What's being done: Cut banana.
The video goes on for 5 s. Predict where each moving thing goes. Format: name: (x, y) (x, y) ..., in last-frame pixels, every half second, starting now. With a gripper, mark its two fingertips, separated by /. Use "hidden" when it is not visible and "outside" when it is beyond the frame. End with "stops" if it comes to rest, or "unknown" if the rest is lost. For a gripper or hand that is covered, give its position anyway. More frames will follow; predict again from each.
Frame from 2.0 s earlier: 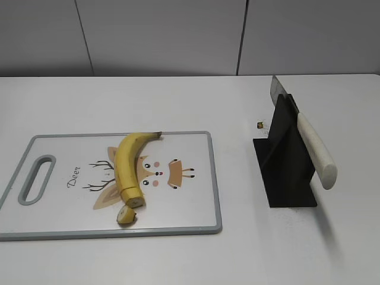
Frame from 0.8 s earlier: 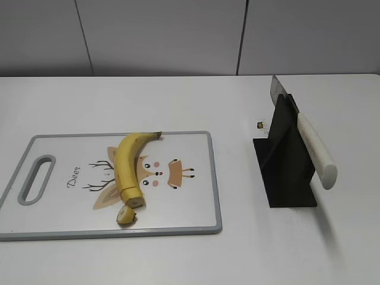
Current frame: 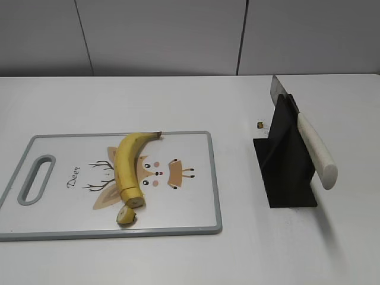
white-handled kitchen knife: (302, 129) (302, 129) (302, 129) (302, 129) (302, 129) (305, 129) (314, 110) (320, 65) (285, 56) (229, 75) (176, 99)
robot's left gripper: outside outside outside outside outside outside outside outside outside outside outside/(6, 103)
robot's right gripper: outside (377, 162)/outside (309, 143)/(352, 141) (295, 165)/(336, 165) (304, 178)/(318, 178) (308, 178)/(321, 179) (322, 150)/(335, 151) (335, 95)/(348, 95) (327, 94)/(335, 89) (288, 110)/(289, 102) (244, 111)/(243, 103)

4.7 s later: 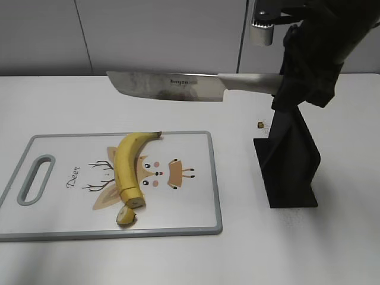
white-handled kitchen knife: (205, 85) (155, 109) (145, 116) (139, 120) (139, 120) (142, 137) (146, 152) (148, 163) (149, 167) (150, 169) (150, 173)
robot's left gripper: outside (34, 75)/(35, 115) (61, 100)/(60, 134) (66, 107)/(65, 135) (70, 119)/(69, 141) (71, 150)/(71, 151) (84, 167)/(84, 168) (86, 179)/(86, 179) (89, 185)/(89, 185) (94, 198)/(94, 198) (96, 206)/(96, 206)
robot's right gripper: (273, 109)/(273, 102) (222, 117)/(221, 110) (208, 123)/(206, 115) (205, 126)/(203, 119) (205, 127)/(203, 120) (210, 138)/(209, 131) (218, 159)/(216, 151) (215, 166)/(214, 158) (215, 168)/(213, 161) (214, 180)/(213, 172) (214, 183)/(213, 175)

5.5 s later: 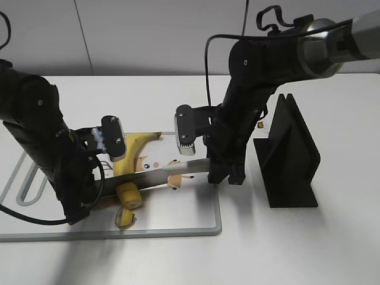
white-handled kitchen knife: (150, 178) (147, 169) (144, 147) (144, 125) (150, 121) (178, 114) (223, 120) (257, 82) (305, 105) (348, 107) (333, 111)
robot's left gripper: (95, 202)/(95, 202) (90, 194)/(90, 194) (83, 174)/(83, 174) (67, 148)/(67, 148) (59, 124)/(62, 167) outside outside outside outside stops
robot's right gripper: (214, 181)/(212, 173) (212, 169)/(211, 161) (212, 149)/(211, 140) (215, 129)/(214, 120) (222, 129)/(221, 121) (234, 114)/(234, 105) (265, 144)/(271, 138) (285, 121)/(295, 118) (327, 155)/(340, 154) (370, 177)/outside (339, 165)/(352, 165)

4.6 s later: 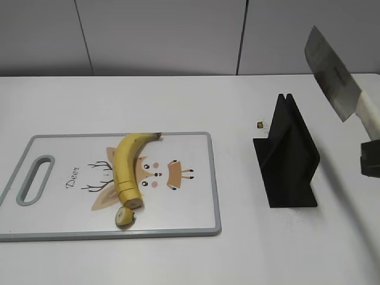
white-handled kitchen knife: (357, 107) (327, 112) (314, 120) (311, 120) (310, 120) (308, 122) (304, 132) stops
robot's right gripper: (370, 170)/outside (336, 163)/(349, 164) (323, 169)/(335, 169) (315, 169)/(327, 170) (314, 167)/(326, 169) (308, 164)/(329, 166) (298, 154)/(343, 153) (359, 145)/outside outside outside outside

